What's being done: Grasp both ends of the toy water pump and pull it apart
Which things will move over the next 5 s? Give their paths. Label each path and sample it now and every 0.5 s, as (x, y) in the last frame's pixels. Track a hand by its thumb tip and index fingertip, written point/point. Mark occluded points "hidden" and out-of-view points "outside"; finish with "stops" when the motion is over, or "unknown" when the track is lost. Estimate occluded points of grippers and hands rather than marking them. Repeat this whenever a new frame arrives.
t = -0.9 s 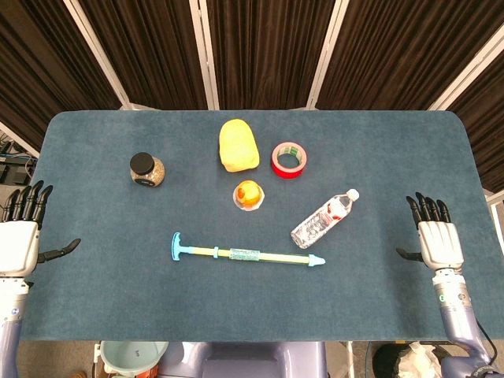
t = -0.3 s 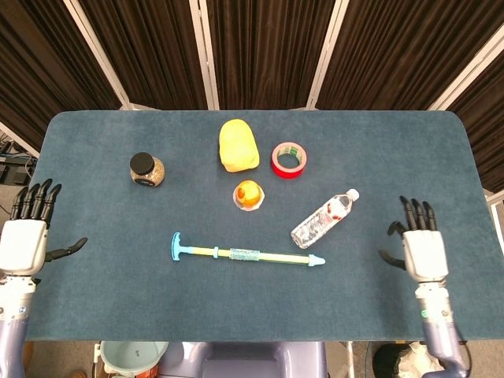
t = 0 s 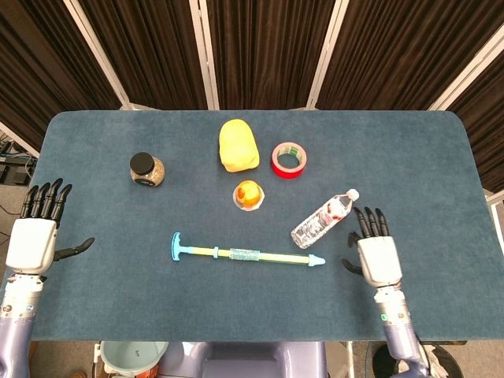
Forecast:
blue and yellow toy water pump: (248, 254) (248, 254) (248, 254) (248, 254) (251, 252) (251, 251) (247, 252) (249, 248) (253, 245) (257, 241) (258, 236)
left robot hand: (94, 239)/(71, 185) (100, 242)/(82, 188) (99, 242)/(81, 189) (97, 241)/(77, 188) (95, 241)/(76, 187) (119, 242)/(109, 204) (180, 235)/(176, 210) (207, 246)/(209, 222) (206, 247)/(205, 227) (206, 237)/(205, 225) (202, 228)/(201, 219)
right robot hand: (343, 260)/(350, 246) (310, 270)/(317, 252) (295, 271)/(298, 251) (291, 269)/(292, 251) (292, 266)/(293, 252) (292, 266)/(293, 253) (287, 268)/(289, 255) (289, 264)/(292, 253) (294, 262)/(296, 250) (298, 259)/(300, 246) (304, 255)/(306, 243)

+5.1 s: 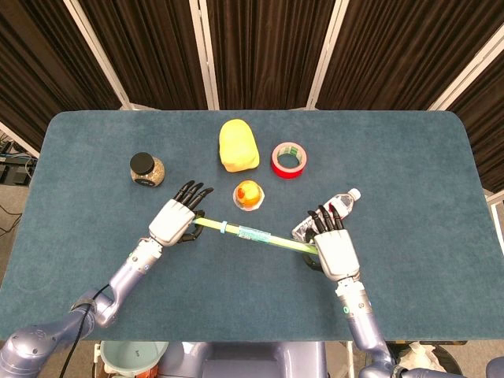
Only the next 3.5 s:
blue and yellow toy water pump: (258, 235) (263, 229) (269, 222) (275, 216) (278, 211) (278, 209) (277, 213) (277, 229)
left robot hand: (201, 226)/(200, 218) (190, 225)/(188, 218) (176, 224)/(174, 216) (162, 223)/(160, 214) (154, 222)/(152, 213) (151, 221)/(149, 212) (152, 221)/(151, 213) (156, 235)/(160, 223)
right robot hand: (305, 254)/(307, 242) (328, 243)/(331, 229) (351, 232)/(357, 218) (371, 222)/(379, 209) (381, 215)/(390, 203) (387, 212)/(396, 201) (388, 217)/(396, 208) (385, 236)/(391, 220)

